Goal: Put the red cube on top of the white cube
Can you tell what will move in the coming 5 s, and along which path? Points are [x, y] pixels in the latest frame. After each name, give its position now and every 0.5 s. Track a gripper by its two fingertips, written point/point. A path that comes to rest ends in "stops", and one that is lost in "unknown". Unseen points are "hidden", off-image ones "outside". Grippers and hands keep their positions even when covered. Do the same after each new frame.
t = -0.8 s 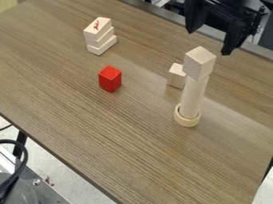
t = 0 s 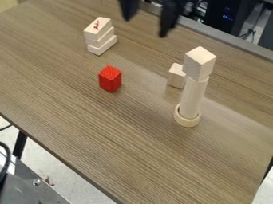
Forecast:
red cube: [110, 79] [110, 79] [110, 79] [111, 79] [114, 79] [133, 49] [150, 18] hidden hidden [216, 37] [213, 39]
black robot gripper: [127, 20]/[162, 36] [104, 53]/[130, 72] [88, 69]/[108, 87] [92, 76]/[112, 93] [100, 79]/[118, 91] [120, 50]/[138, 61] [136, 20]/[156, 32] outside outside [201, 37]/[220, 53] [198, 39]/[217, 55]

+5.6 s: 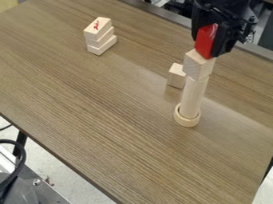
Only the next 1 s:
black robot gripper: [195, 41]/[214, 57] [186, 46]/[209, 66] [181, 46]/[208, 69]

